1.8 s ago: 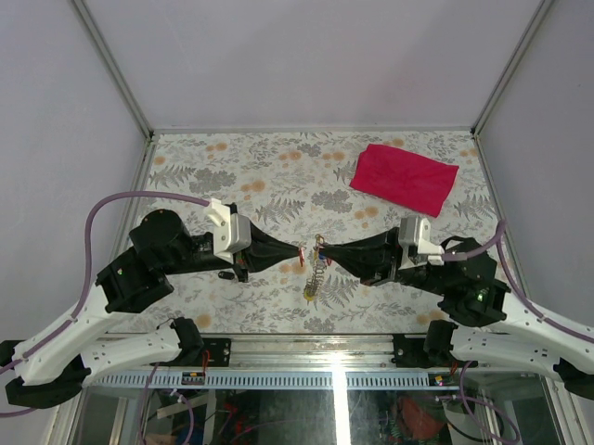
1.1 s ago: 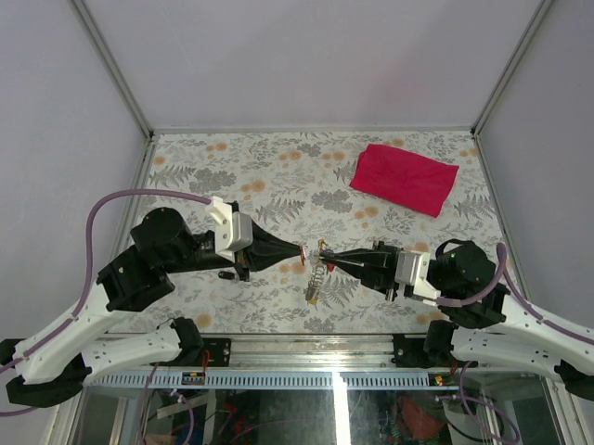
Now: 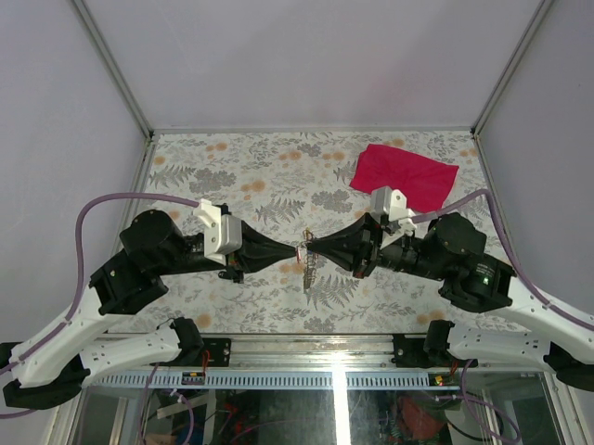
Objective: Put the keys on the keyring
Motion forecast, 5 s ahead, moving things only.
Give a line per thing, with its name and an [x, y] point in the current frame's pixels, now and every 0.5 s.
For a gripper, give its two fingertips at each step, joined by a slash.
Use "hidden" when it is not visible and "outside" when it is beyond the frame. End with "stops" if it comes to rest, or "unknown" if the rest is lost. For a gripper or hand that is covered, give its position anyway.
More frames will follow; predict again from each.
large keyring with coloured tags: [309, 260] [304, 266] [314, 271] [308, 268] [305, 263] [305, 265] [304, 261] [308, 261] [322, 262] [350, 247] [371, 241]
key with red tag: [299, 254] [299, 255] [300, 255] [300, 255] [301, 256] [301, 257] [302, 258] [304, 258] [306, 257] [310, 266] [305, 284]
robot's left gripper: [298, 252]/[298, 252] [298, 252]/[298, 252] [298, 251]/[298, 251] [299, 251]/[299, 251] [301, 254]/[301, 254] [301, 255]/[301, 255] [302, 255]/[302, 255] [304, 255]/[304, 255] [305, 254]/[305, 254] [309, 266]/[309, 266] [306, 279]/[306, 279]
robot's right gripper: [308, 244]/[308, 244] [305, 248]/[305, 248] [311, 249]/[311, 249] [305, 250]/[305, 250] [308, 246]/[308, 246] [308, 243]/[308, 243] [306, 243]/[306, 243] [314, 240]/[314, 240] [326, 240]/[326, 240] [375, 225]/[375, 225] [387, 228]/[387, 228]

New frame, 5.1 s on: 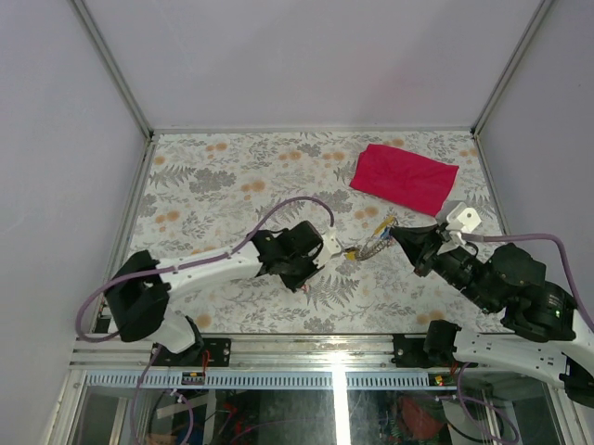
large keyring with coloured tags: [375, 240] [398, 247] [397, 243] [404, 247] [400, 250] [395, 247] [397, 251] [394, 253] stops
key with red tag: [303, 287] [309, 292] [316, 291] stops
robot's left gripper: [302, 285]/[302, 285] [308, 288]/[308, 288] [308, 285]/[311, 290] [312, 271]/[322, 278] [316, 273]/[331, 278] [317, 276]/[329, 281] [284, 254]/[299, 257] [244, 244]/[257, 243] [247, 258]/[256, 258] stops
robot's right gripper: [390, 228]/[390, 228] [414, 225]/[414, 225] [413, 226]/[413, 226] [411, 227]/[411, 227] [409, 228]/[409, 228] [407, 228]/[407, 228] [404, 229]/[404, 229] [400, 230]/[400, 230] stops

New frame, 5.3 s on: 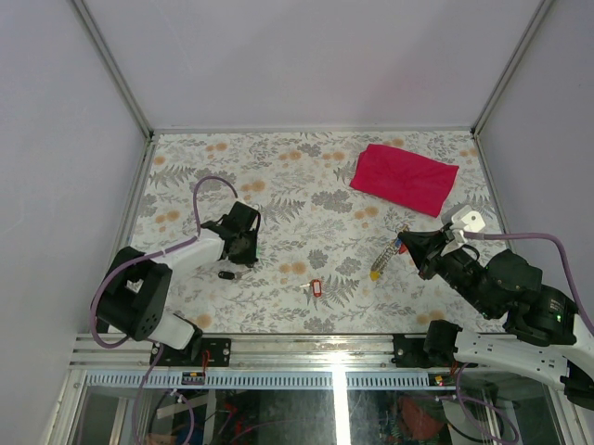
large keyring with coloured tags: [390, 253] [386, 250] [347, 266] [319, 272] [312, 256] [313, 249] [302, 267] [299, 255] [302, 263] stops
key with green tag: [251, 257] hidden [300, 244] [297, 246] stops
robot's left gripper: [252, 260]/[253, 260] [273, 250]/[273, 250] [295, 237]/[295, 237] [296, 243]/[296, 243] [290, 233]/[290, 233] [296, 238]/[296, 238] stops
robot's right gripper: [398, 232]/[398, 232] [392, 236]/[392, 236] [353, 256]/[353, 256] [317, 258]/[317, 258] [315, 235]/[315, 235] [312, 235]/[312, 235] [304, 241]/[304, 241] stops

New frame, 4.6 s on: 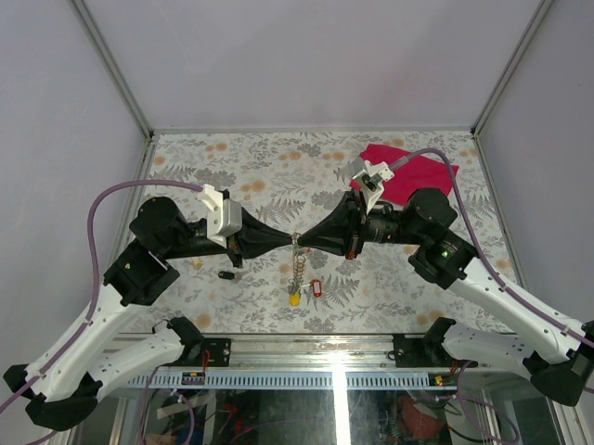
large keyring with coloured tags: [297, 266] [301, 261] [304, 257] [303, 267] [301, 261] [301, 261] [303, 263] [304, 259] [306, 259] [315, 252] [318, 247]
key with green tag: [294, 242] [294, 243] [294, 244] [295, 244] [294, 245] [296, 248] [298, 249] [298, 247] [300, 245] [306, 234] [312, 231]
robot's right gripper: [299, 239]/[299, 239] [302, 244]/[302, 244] [302, 240]/[302, 240] [302, 241]/[302, 241] [302, 241]/[302, 241] [302, 240]/[302, 240] [301, 235]/[301, 235] [305, 233]/[305, 233] [309, 233]/[309, 233] [316, 224]/[316, 224] [321, 220]/[321, 220]

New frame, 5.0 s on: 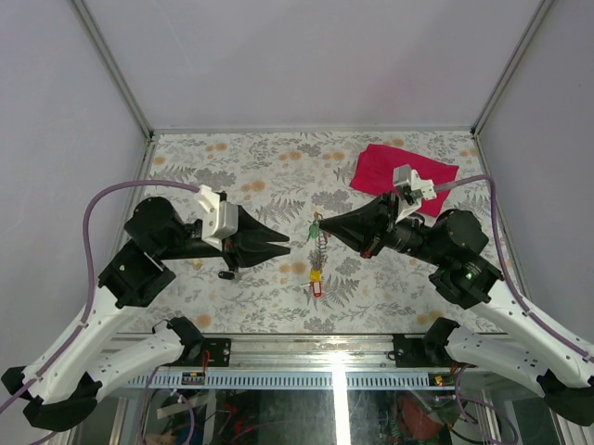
large keyring with coloured tags: [318, 247] [321, 253] [315, 256] [314, 256] [317, 257] [311, 258] [308, 283] [309, 285] [312, 289] [312, 281] [313, 280]
key with green tag: [313, 231] [315, 241] [313, 244] [312, 245] [312, 247] [306, 248] [301, 271] [300, 275] stops
robot's left gripper: [291, 242]/[292, 250] [296, 225]/[297, 245] [310, 227]/[310, 245] [316, 236]/[316, 242] [316, 237]/[316, 237] [310, 243]/[310, 243] [307, 267]/[307, 267] stops
robot's right gripper: [321, 221]/[321, 221] [321, 232]/[321, 232] [318, 235]/[318, 235] [317, 234]/[317, 234] [317, 234]/[317, 234] [329, 243]/[330, 234] [316, 261]/[316, 250] [312, 267]/[311, 258] [308, 265]/[307, 258] [308, 266]/[308, 262] [308, 267]/[307, 263]

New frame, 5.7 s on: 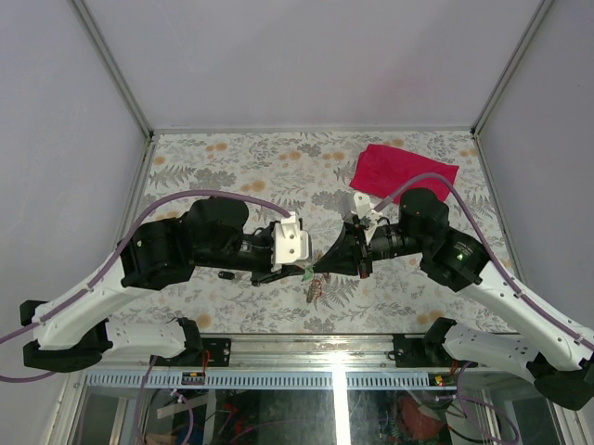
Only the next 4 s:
large keyring with coloured tags: [315, 280] [315, 291] [318, 285] [320, 280] [317, 280] [320, 270] [325, 260] stops
key with green tag: [307, 274] [310, 274] [311, 275] [312, 278] [316, 270] [319, 261] [328, 250] [322, 251] [319, 257]
robot's left gripper: [306, 262]/[306, 271] [309, 265]/[309, 276] [311, 271]/[311, 272] [313, 268]/[313, 268] [313, 261]/[313, 261] [317, 254]/[317, 254] [324, 248]/[324, 248] [318, 240]/[321, 247] [321, 241]/[324, 250]
robot's right gripper: [314, 268]/[314, 268] [314, 270]/[314, 270] [316, 270]/[316, 270] [318, 265]/[318, 265] [317, 253]/[317, 253] [319, 243]/[319, 243] [324, 234]/[324, 234] [325, 233]/[325, 233] [325, 241]/[325, 241]

